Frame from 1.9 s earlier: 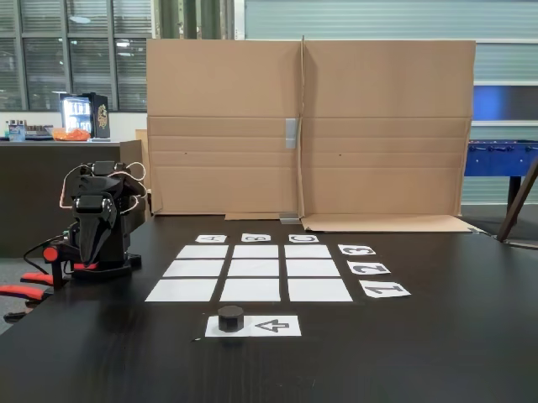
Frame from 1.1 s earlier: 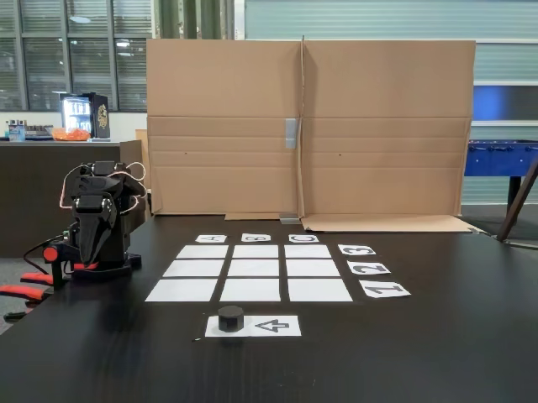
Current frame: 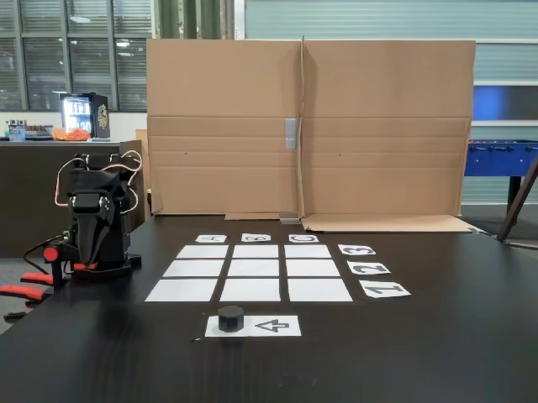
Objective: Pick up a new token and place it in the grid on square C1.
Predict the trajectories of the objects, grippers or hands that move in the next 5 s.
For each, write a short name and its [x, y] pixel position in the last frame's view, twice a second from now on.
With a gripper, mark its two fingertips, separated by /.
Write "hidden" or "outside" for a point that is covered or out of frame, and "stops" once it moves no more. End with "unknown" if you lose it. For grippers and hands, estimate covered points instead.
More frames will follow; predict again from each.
black robot gripper: [87, 264]/[86, 267] [83, 251]/[81, 253] [99, 246]/[100, 247] [120, 253]/[125, 254] [155, 271]/[175, 272] [185, 281]/[218, 279] [213, 288]/[257, 282] [226, 293]/[277, 280] [222, 300]/[271, 291] [218, 308]/[264, 302] [217, 311]/[255, 315]

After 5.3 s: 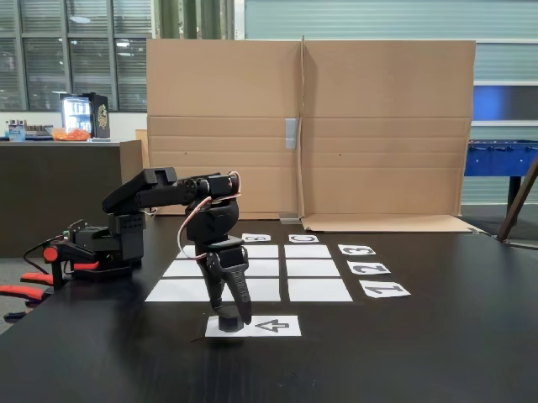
black cylindrical token: [231, 319] [229, 317] [225, 315] [230, 298] [247, 286] [270, 273] [283, 271] [294, 273] [305, 274] [309, 274] [313, 279]
black robot gripper: [218, 311]/[248, 323] [217, 311]/[237, 324] [218, 311]/[233, 322] [222, 300]/[239, 304] [237, 286]/[257, 291] [260, 274]/[280, 276] [273, 273]/[294, 274] [283, 274]/[305, 274] [293, 276]/[316, 275] [297, 276]/[322, 274] [299, 276]/[324, 275]

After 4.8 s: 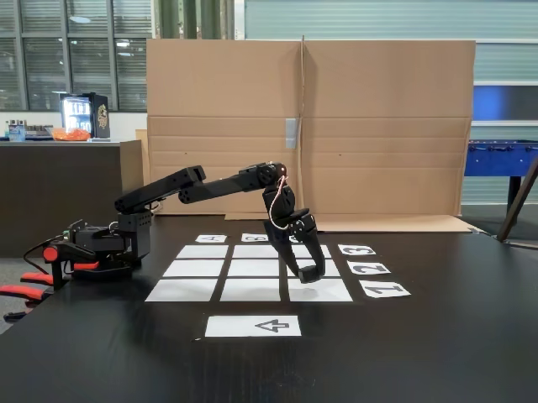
black cylindrical token: [309, 275] [319, 285] stops
black robot gripper: [298, 276]/[323, 275] [299, 276]/[325, 275] [303, 241]/[338, 227] [283, 211]/[317, 177] [224, 189]/[247, 137] [174, 193]/[187, 162] [129, 203]/[132, 203] [128, 226]/[131, 227] [128, 248]/[131, 250] [128, 262]/[130, 264] [128, 262]/[130, 264]

